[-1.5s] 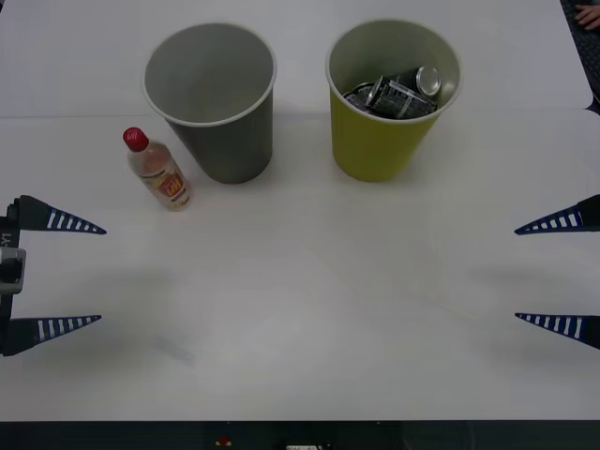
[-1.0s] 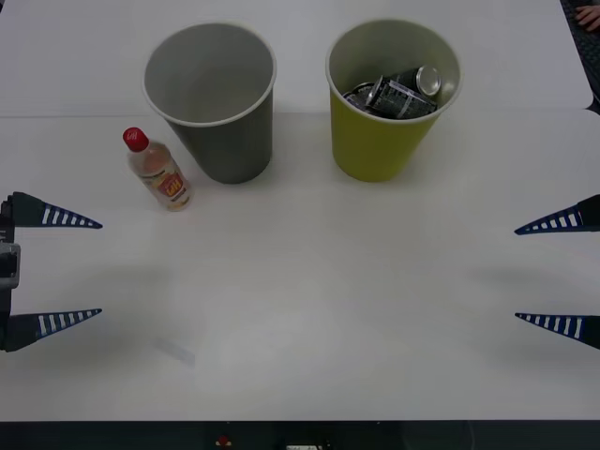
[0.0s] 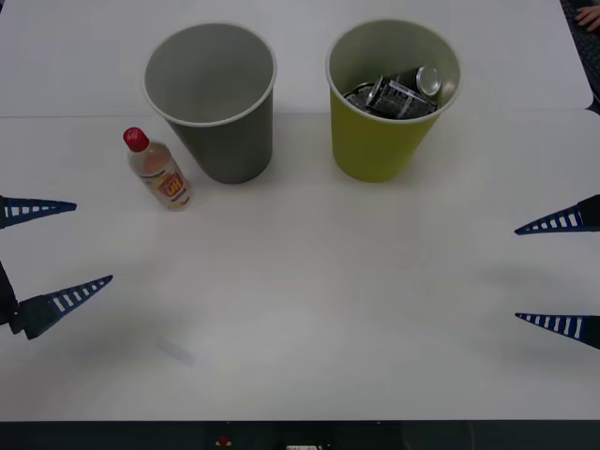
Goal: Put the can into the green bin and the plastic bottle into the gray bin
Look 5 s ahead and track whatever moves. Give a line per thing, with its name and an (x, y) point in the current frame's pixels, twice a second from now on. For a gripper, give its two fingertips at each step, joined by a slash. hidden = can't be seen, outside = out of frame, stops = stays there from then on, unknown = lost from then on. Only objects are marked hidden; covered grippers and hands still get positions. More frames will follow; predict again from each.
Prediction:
robot's left gripper: (106, 278)/(73, 212) (96, 276)/(49, 225) (85, 275)/(31, 234) (84, 281)/(32, 245) (95, 259)/(39, 233) (121, 242)/(66, 222) (152, 225)/(102, 208) (184, 201)/(136, 186) (196, 183)/(149, 170) (200, 174)/(158, 164) (181, 169)/(170, 166)

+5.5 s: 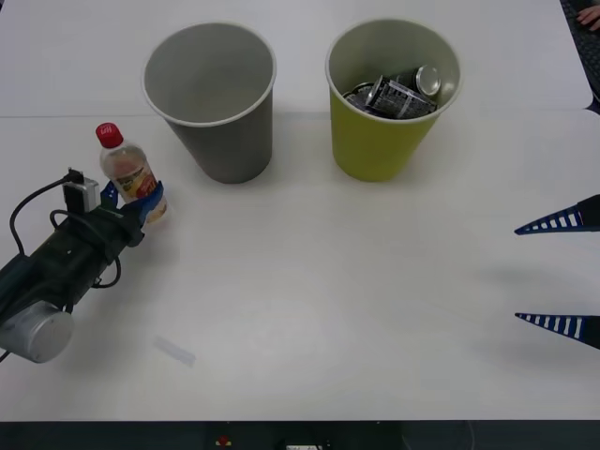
plastic bottle with red cap: (132, 175) (81, 186) (51, 177) (41, 141) (53, 92) (88, 50) (145, 16) (195, 25) (221, 58) (216, 103) (209, 118)
robot's left gripper: (151, 180)/(140, 176) (108, 196)/(96, 190) (81, 191)/(71, 185) (69, 165)/(59, 157) (81, 120)/(72, 112) (107, 79)/(97, 71) (162, 36)/(152, 28) (205, 27)/(193, 18) (228, 43)/(184, 4) (194, 60)/(152, 18) (126, 106)/(92, 50)

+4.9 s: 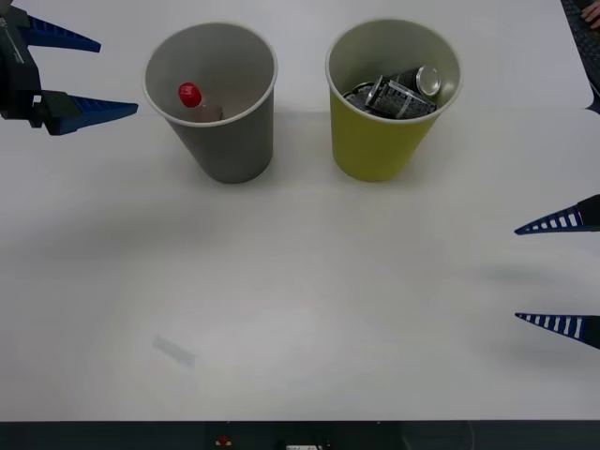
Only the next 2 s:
plastic bottle with red cap: (208, 120) (215, 107) stops
robot's left gripper: (134, 98)/(99, 43) (80, 174)/(53, 108) (47, 255)/(31, 178) (22, 313)/(21, 232) (25, 331)/(26, 248)

